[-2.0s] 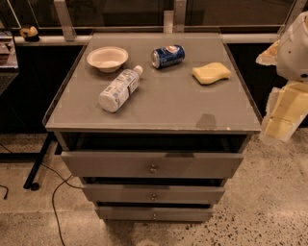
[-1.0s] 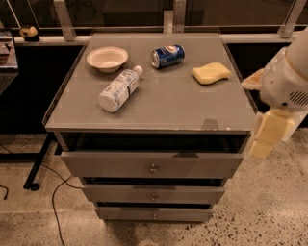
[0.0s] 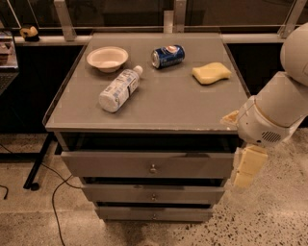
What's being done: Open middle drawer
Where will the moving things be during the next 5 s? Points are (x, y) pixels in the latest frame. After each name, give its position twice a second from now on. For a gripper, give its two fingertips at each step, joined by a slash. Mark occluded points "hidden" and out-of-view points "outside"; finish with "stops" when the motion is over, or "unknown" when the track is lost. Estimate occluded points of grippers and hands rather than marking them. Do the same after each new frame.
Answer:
robot gripper with yellow fingers: (221, 122)/(238, 190) (229, 132)/(235, 203) (232, 156)/(231, 227) (233, 176)/(227, 242) (234, 182)/(224, 244) (234, 190)/(220, 244) (235, 199)/(213, 244) (222, 197)/(203, 242) (213, 200)/(199, 235) (204, 209)/(197, 224) (198, 213)/(197, 217)

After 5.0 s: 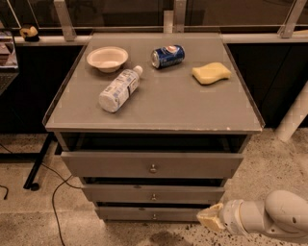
robot gripper with yellow fingers: (198, 213)/(197, 217) (186, 202)/(186, 206) (181, 197)/(181, 201) (181, 196)/(181, 200) (183, 191)/(182, 195) (184, 185)/(183, 189) (184, 185)/(183, 189) (188, 181)/(187, 184) (189, 179)/(188, 183) (191, 178)/(190, 182) (193, 179)/(192, 182)

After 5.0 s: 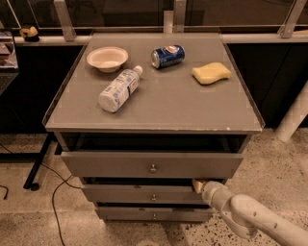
gray drawer with metal knob: (153, 191) (153, 193) (153, 196) (153, 196) (153, 197) (152, 198) (152, 200) (152, 203) (152, 204) stops
robot gripper with yellow fingers: (193, 179)/(192, 182) (197, 180)/(196, 184) (200, 184)/(199, 187) (196, 183)/(195, 187) (195, 186)/(194, 190) (196, 189)/(195, 193) (198, 190)/(197, 194) (200, 198)/(199, 202) (201, 200)/(200, 205) (200, 202)/(200, 206) (200, 204)/(199, 208)

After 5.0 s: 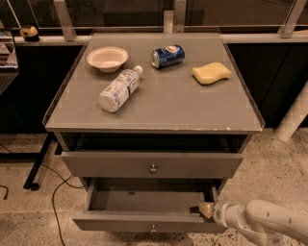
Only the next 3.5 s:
gray drawer with metal knob: (152, 206) (151, 208) (151, 209) (151, 211) (151, 214) (151, 217) stops
robot gripper with yellow fingers: (200, 204)/(199, 208) (198, 207)/(197, 211) (196, 209)/(196, 214) (191, 214)/(191, 218) (187, 220)/(186, 224) (187, 223)/(187, 228) (189, 220)/(189, 225) (197, 205)/(184, 214)

